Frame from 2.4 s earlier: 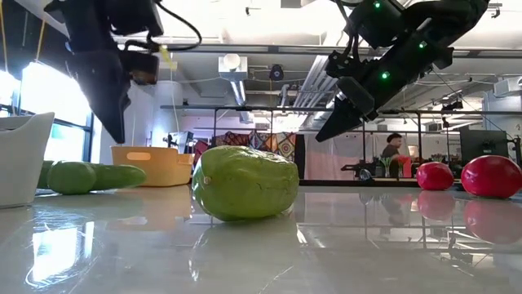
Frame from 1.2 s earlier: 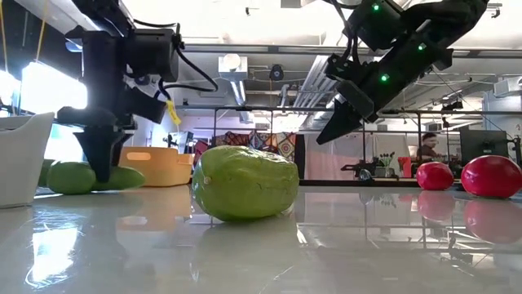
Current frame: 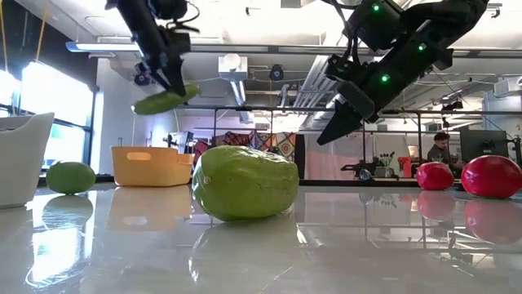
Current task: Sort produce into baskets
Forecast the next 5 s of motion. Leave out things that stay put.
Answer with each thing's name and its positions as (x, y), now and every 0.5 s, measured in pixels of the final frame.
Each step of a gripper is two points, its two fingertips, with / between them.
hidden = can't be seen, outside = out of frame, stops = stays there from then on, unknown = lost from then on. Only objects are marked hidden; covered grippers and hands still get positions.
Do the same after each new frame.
green cucumber: (166, 100) (167, 128) (163, 148) (161, 152) (158, 154) hidden hidden hidden hidden hidden hidden
robot's left gripper: (176, 96)/(180, 95) (174, 124)/(180, 124) (168, 146)/(175, 146) (164, 147)/(171, 148) (164, 147)/(171, 148) (161, 148)/(171, 148) (157, 146)/(169, 148) (174, 146)/(182, 146) (163, 155)/(165, 155) (148, 155)/(148, 155) (146, 155)/(146, 155)

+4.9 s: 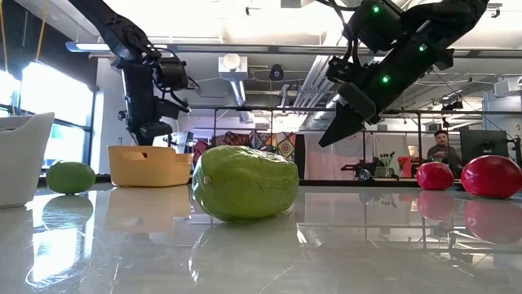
robot's left gripper: (146, 155)/(146, 155) (144, 158)/(144, 158) (148, 167)/(148, 167) (151, 163)/(151, 163) (154, 149)/(154, 149) (184, 118)/(184, 118) (197, 103)/(197, 103) (195, 94)/(195, 94) (201, 100)/(201, 100) (207, 106)/(207, 106) (207, 110)/(207, 110)

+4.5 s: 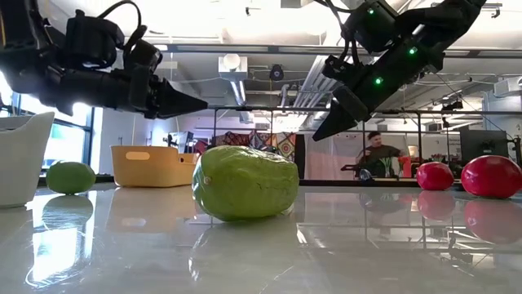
robot's right gripper: (314, 140)/(314, 140) (314, 140)/(314, 140) (312, 140)/(313, 140) (303, 148)/(305, 148) (298, 145)/(302, 145) (296, 140)/(301, 141) (294, 136)/(299, 138) (286, 141)/(290, 144) (271, 138)/(276, 141) (265, 125)/(272, 126) (307, 156)/(314, 153)

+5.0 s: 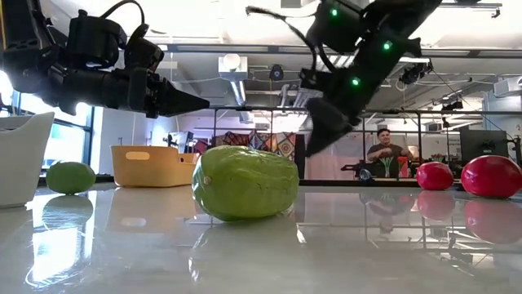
red tomato: (435, 176) (435, 176) (435, 176) (435, 176) (435, 176) (435, 176) (435, 176) (405, 163) (348, 147) (317, 124) (307, 97)
robot's left gripper: (210, 105)/(210, 105) (210, 105)/(210, 105) (210, 105)/(210, 105) (211, 103)/(211, 103) (211, 105)/(211, 105) (211, 106)/(211, 106) (211, 106)/(211, 106) (211, 106)/(211, 106) (209, 111)/(209, 111) (233, 102)/(229, 107) (260, 60)/(252, 68)
robot's right gripper: (307, 156)/(314, 153) (361, 155)/(369, 151) (405, 154)/(414, 151) (418, 159)/(437, 152) (416, 160)/(440, 153) (420, 177)/(445, 168) (420, 178)/(442, 168) (396, 159)/(417, 154) (334, 136)/(350, 143) (314, 110)/(323, 127) (310, 72)/(310, 98)

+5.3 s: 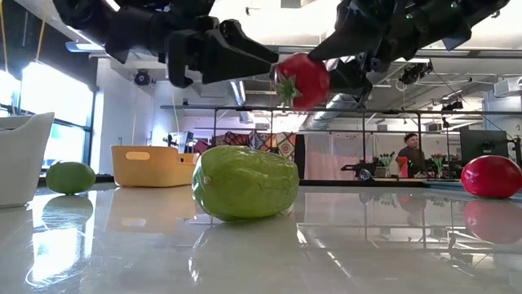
red tomato: (301, 82) (301, 75) (301, 71) (303, 73) (303, 82) (338, 171) (394, 173) (412, 173) (430, 173) (448, 173) (426, 174)
robot's left gripper: (277, 57)/(269, 67) (289, 48)/(279, 55) (298, 50)/(290, 57) (295, 59)/(284, 74) (294, 61)/(285, 76) (283, 87)/(274, 97) (272, 100)/(270, 102) (249, 93)/(249, 93) (235, 90)/(235, 90) stops
robot's right gripper: (310, 60)/(308, 88) (310, 53)/(306, 83) (311, 46)/(305, 77) (310, 42)/(304, 74) (306, 14)/(298, 51) (307, 44)/(302, 72) (351, 117)/(355, 124) (392, 150)/(394, 148) (424, 132)/(418, 137) (465, 130)/(444, 129) (457, 168)/(431, 143)

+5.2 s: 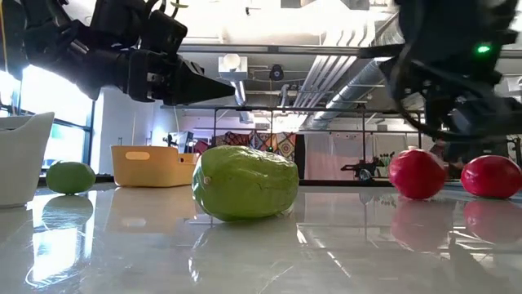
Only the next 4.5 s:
red tomato: (418, 174) (397, 176) (398, 176) (400, 177) (381, 159) (323, 122) (302, 52) (299, 12) (297, 7) (279, 6)
robot's left gripper: (234, 91)/(234, 91) (233, 95)/(233, 95) (231, 96)/(231, 96) (231, 102)/(231, 101) (232, 102)/(232, 102) (234, 102)/(233, 103) (242, 66)/(245, 72) (252, 25)/(263, 36) (259, 4)/(273, 13) (260, 6)/(275, 15)
robot's right gripper: (451, 157)/(433, 132) (417, 143)/(407, 130) (384, 141)/(394, 136) (390, 179)/(400, 174) (377, 158)/(383, 158) (318, 104)/(327, 112) (302, 35)/(309, 50) outside/(315, 10) outside/(311, 12) outside/(293, 8)

